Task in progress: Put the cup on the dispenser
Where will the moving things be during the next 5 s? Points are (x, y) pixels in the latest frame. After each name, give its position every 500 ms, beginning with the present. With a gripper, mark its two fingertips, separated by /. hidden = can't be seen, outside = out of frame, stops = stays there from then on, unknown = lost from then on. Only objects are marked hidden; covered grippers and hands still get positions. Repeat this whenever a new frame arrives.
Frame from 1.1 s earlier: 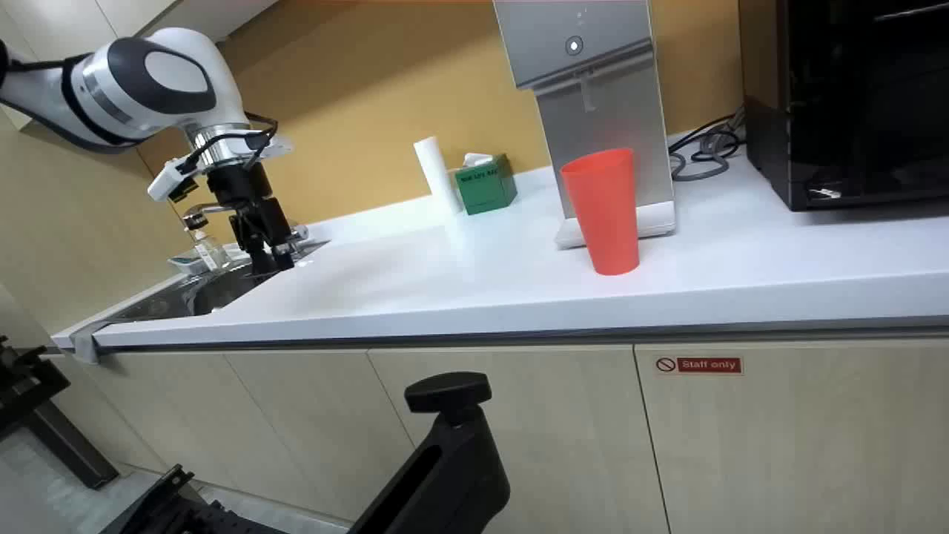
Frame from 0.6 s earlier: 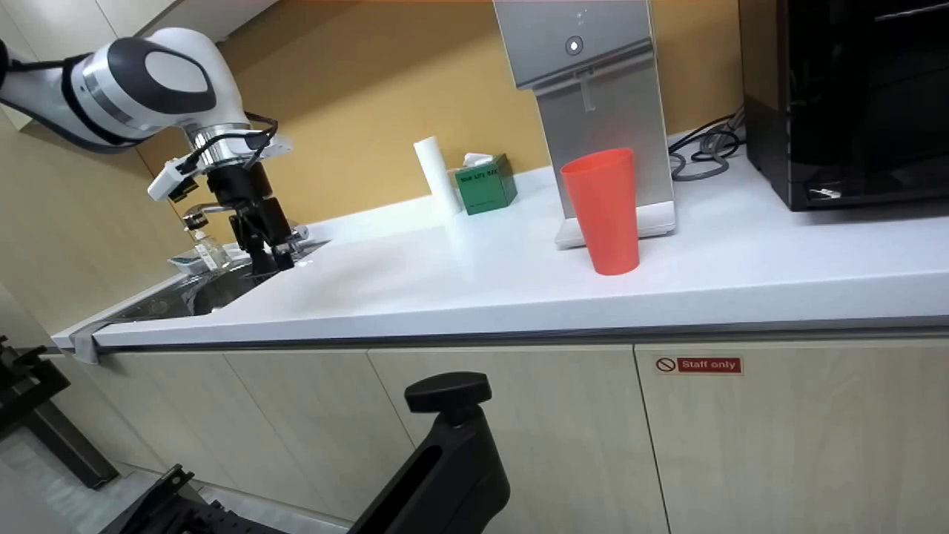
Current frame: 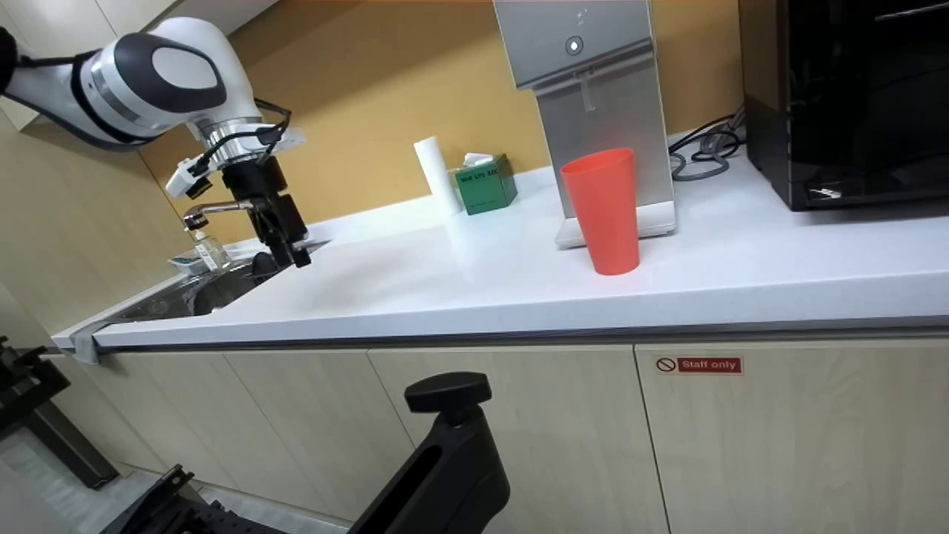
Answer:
gripper: (304, 265)/(285, 266) (386, 244)/(364, 241) (418, 237)/(389, 240) (433, 241)/(403, 243) (513, 209)/(478, 214) (539, 199)/(501, 207) (557, 193)/(521, 194) (569, 191)/(535, 184) (557, 214)/(526, 201) (571, 182)/(534, 180) (586, 188)/(546, 191)

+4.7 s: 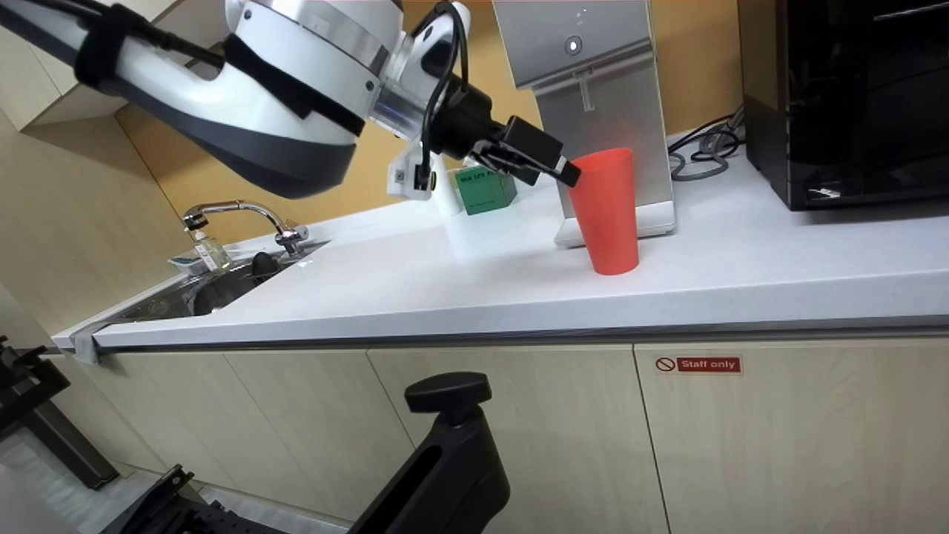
red plastic cup: (603, 209) (603, 209) (603, 209) (608, 207) (611, 202) (609, 186) (601, 162) (589, 157) (587, 170) stops
gripper: (576, 177)/(537, 179) (593, 193)/(552, 195) (609, 210)/(568, 207) (623, 222)/(585, 217) (635, 219)/(603, 215) (628, 200)/(595, 200) (619, 173)/(587, 177) (608, 167)/(577, 172) (604, 179)/(574, 185) (602, 182)/(571, 187) (609, 178)/(569, 183)

